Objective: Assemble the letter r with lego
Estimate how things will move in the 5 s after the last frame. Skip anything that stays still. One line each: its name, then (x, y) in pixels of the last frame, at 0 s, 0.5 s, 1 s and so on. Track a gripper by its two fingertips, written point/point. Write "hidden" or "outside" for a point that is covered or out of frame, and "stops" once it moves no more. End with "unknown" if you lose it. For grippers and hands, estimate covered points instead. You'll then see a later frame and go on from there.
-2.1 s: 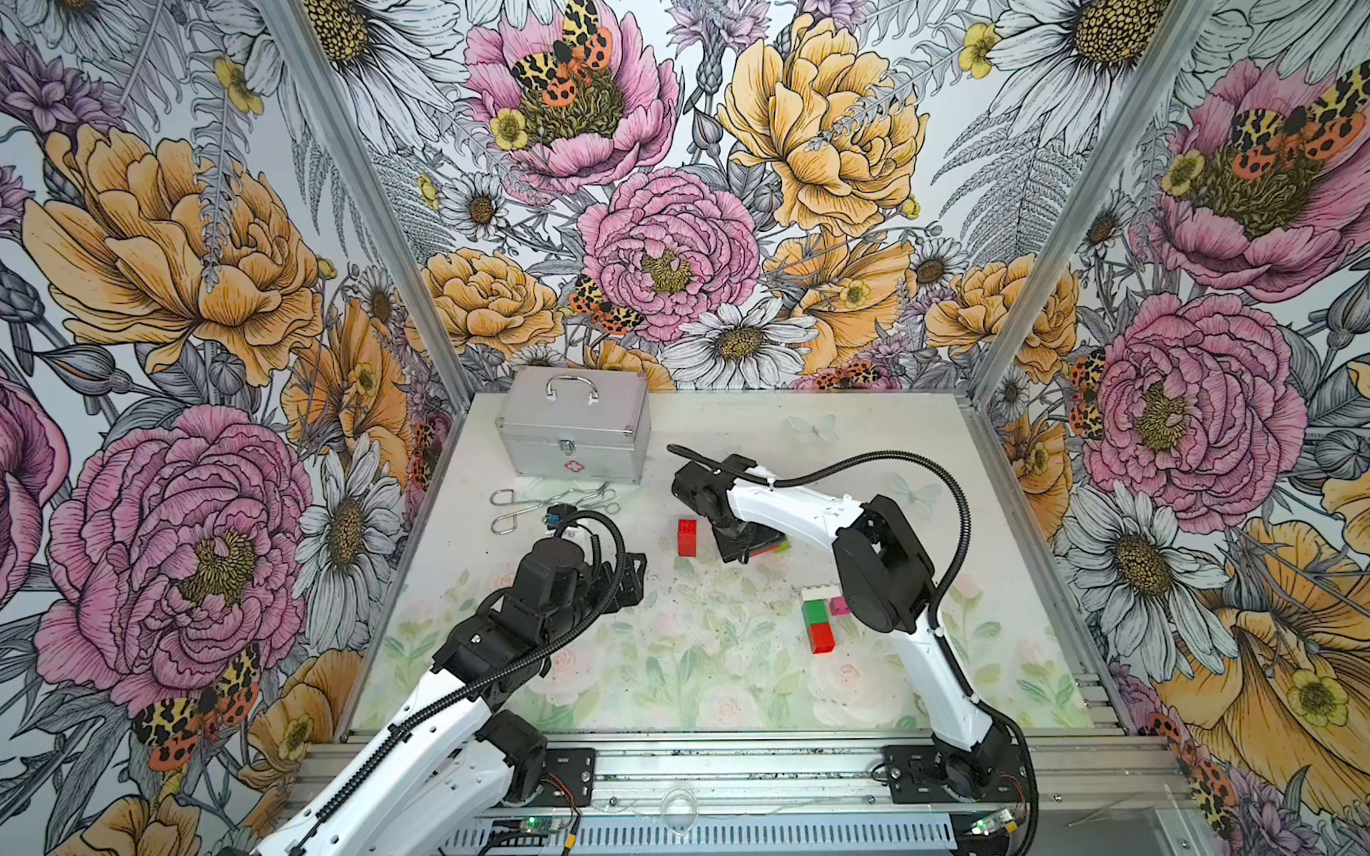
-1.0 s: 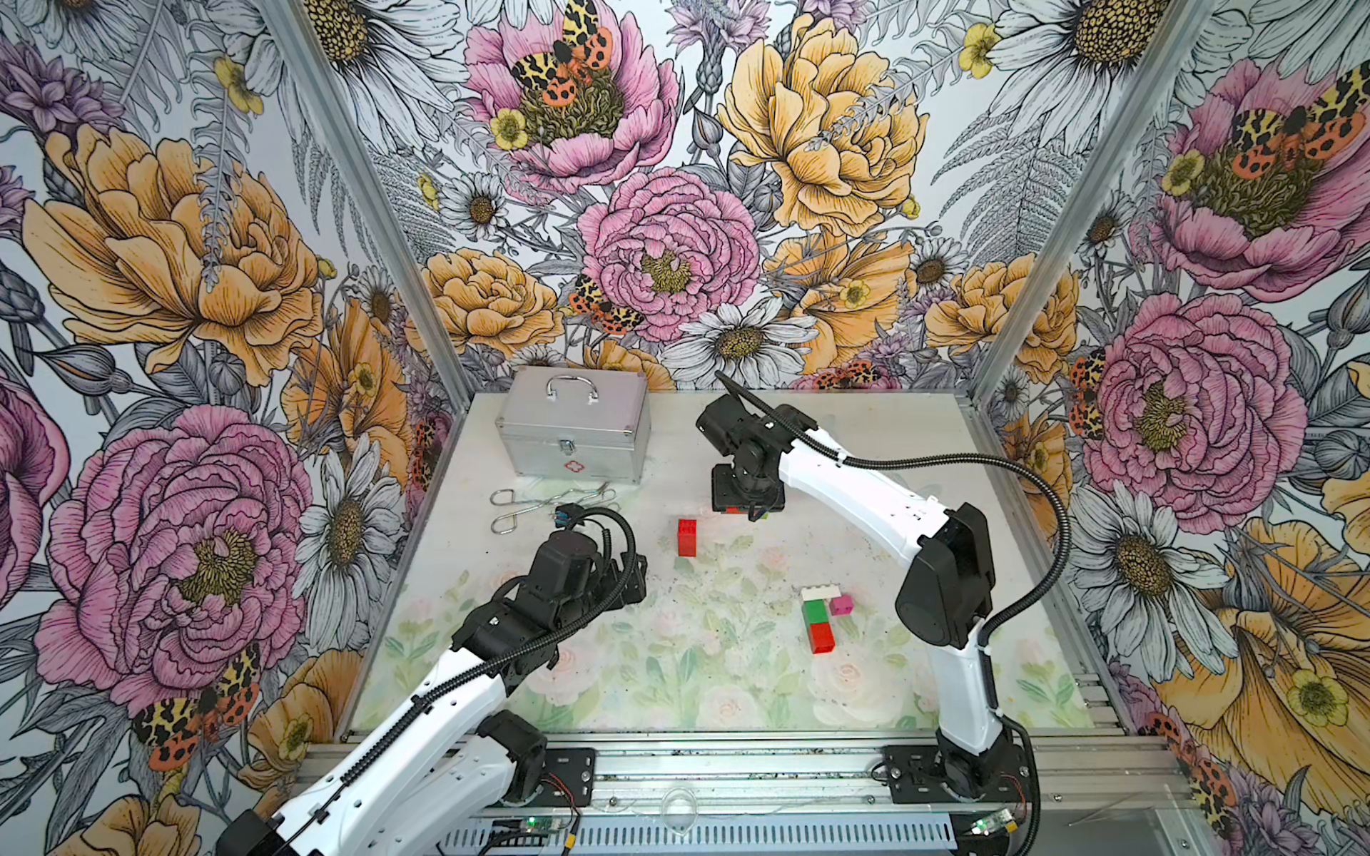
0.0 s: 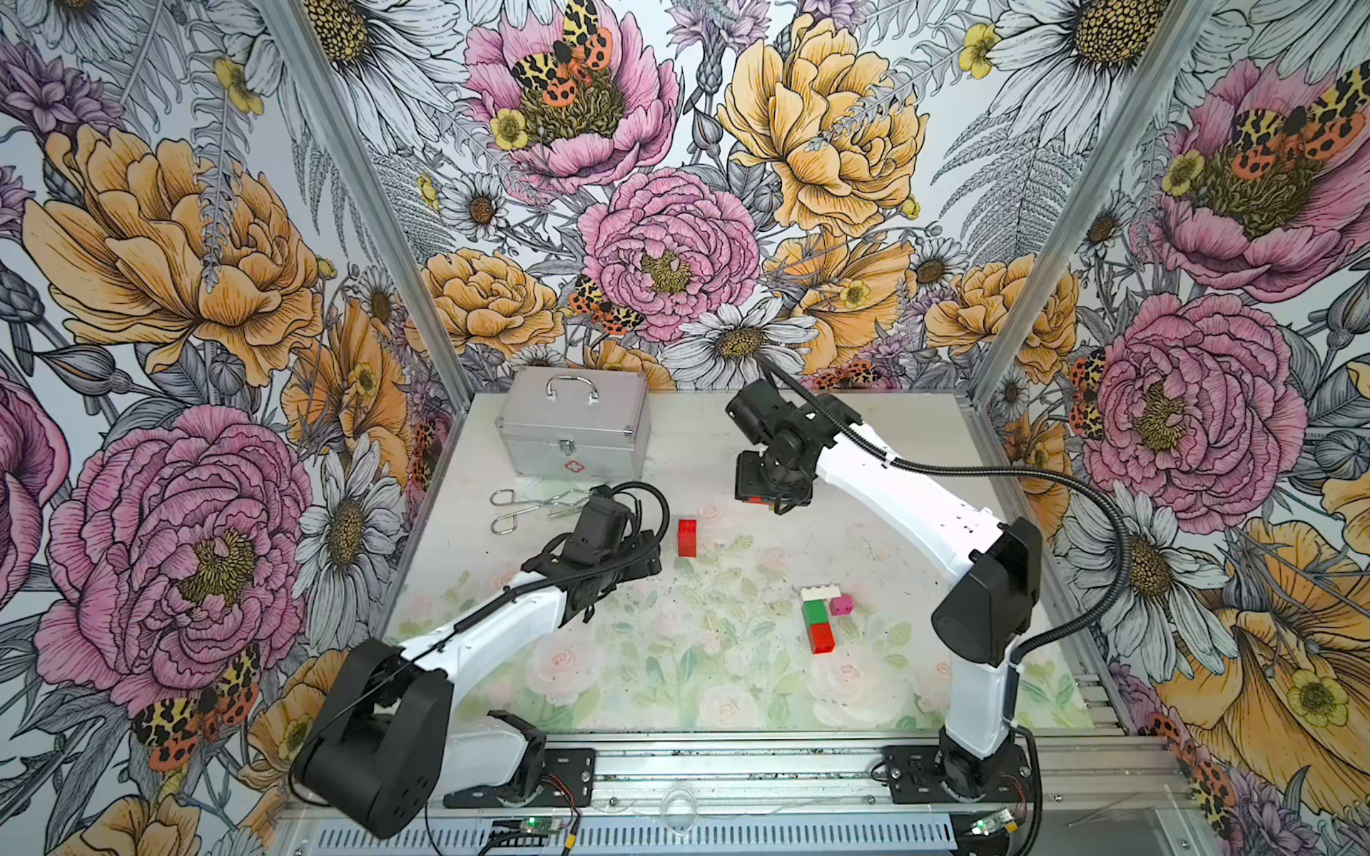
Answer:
long red lego brick: (687, 537) (687, 537) (687, 537) (702, 535) (720, 537) stops
red and lime lego piece: (766, 496) (794, 511) (798, 509) (799, 514) (806, 514) (790, 517) (768, 522) (747, 526) stops
left gripper: (655, 544)/(655, 569) (664, 533)/(664, 556) (679, 531)/(679, 554) (694, 529)/(694, 552) (711, 529)/(711, 552) (702, 534)/(700, 559) (685, 541)/(682, 567) (668, 548)/(664, 576) stops
right gripper: (745, 499)/(781, 509) (775, 514)/(814, 526) (779, 509)/(818, 524) (780, 514)/(821, 529) (786, 514)/(827, 529) (769, 515)/(810, 527) (745, 518)/(787, 524) (721, 520)/(764, 522) stops

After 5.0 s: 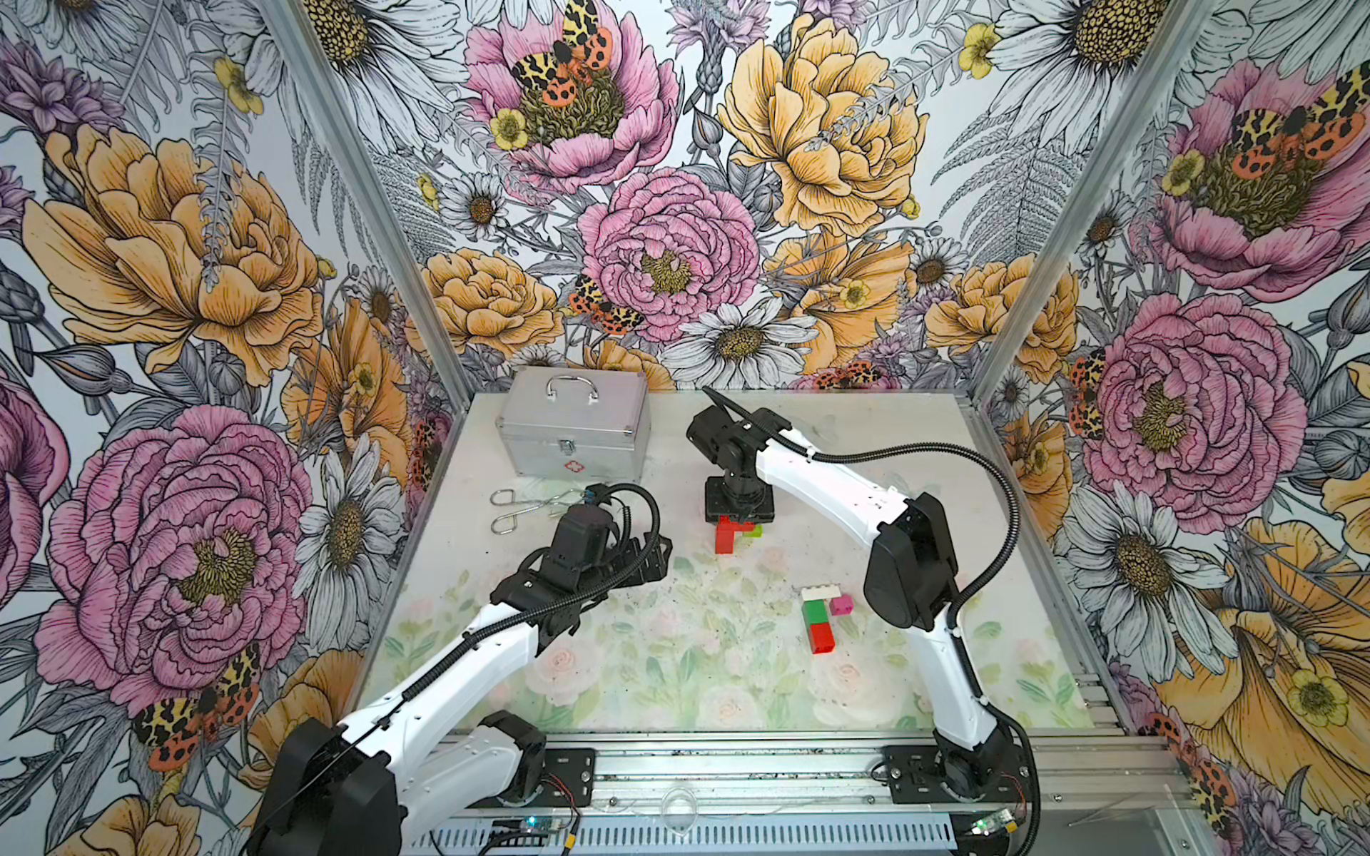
long red lego brick: (726, 535) (726, 535) (727, 536) (736, 551) (754, 586) (760, 591) (756, 571) (756, 571) (751, 571) stops
red and lime lego piece: (747, 526) (747, 524) (748, 523) (757, 537) (775, 567) (784, 569) (781, 561) (781, 561) (776, 558) stops
right gripper: (717, 520)/(762, 522) (717, 520)/(762, 519) (718, 522)/(763, 519) (727, 536)/(771, 531) (746, 566)/(787, 558) (753, 567)/(794, 556) (745, 554)/(794, 546) (798, 563)/(828, 561) (793, 558)/(823, 557) stops

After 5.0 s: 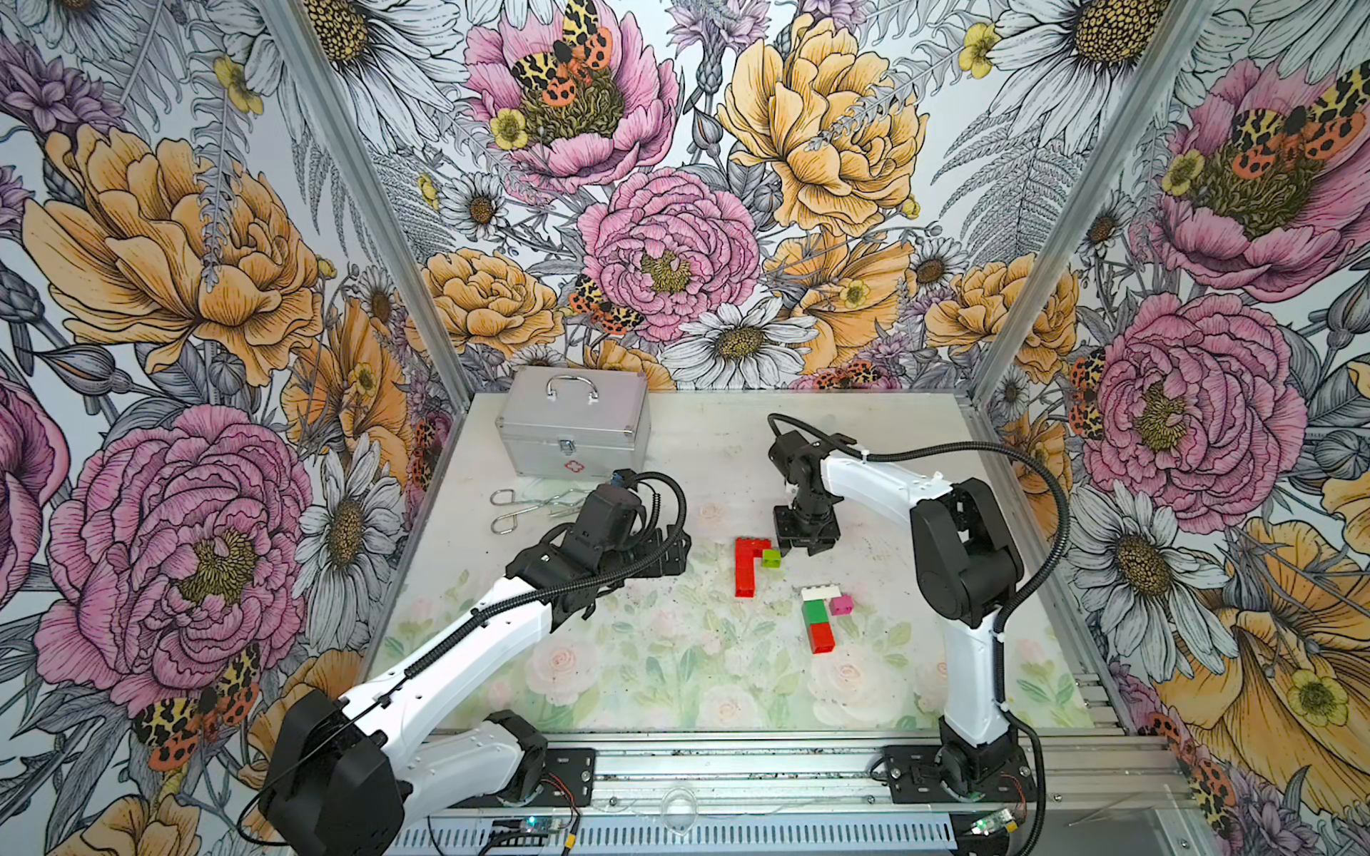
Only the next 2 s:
left gripper: (689, 537)/(683, 571) (664, 516)/(661, 550) (539, 514)/(596, 514) (501, 512)/(570, 504) (497, 507)/(561, 501)
right gripper: (784, 552)/(814, 552) (828, 520)/(867, 526) (859, 545)/(899, 547) (878, 536)/(926, 532) (890, 516)/(947, 508)

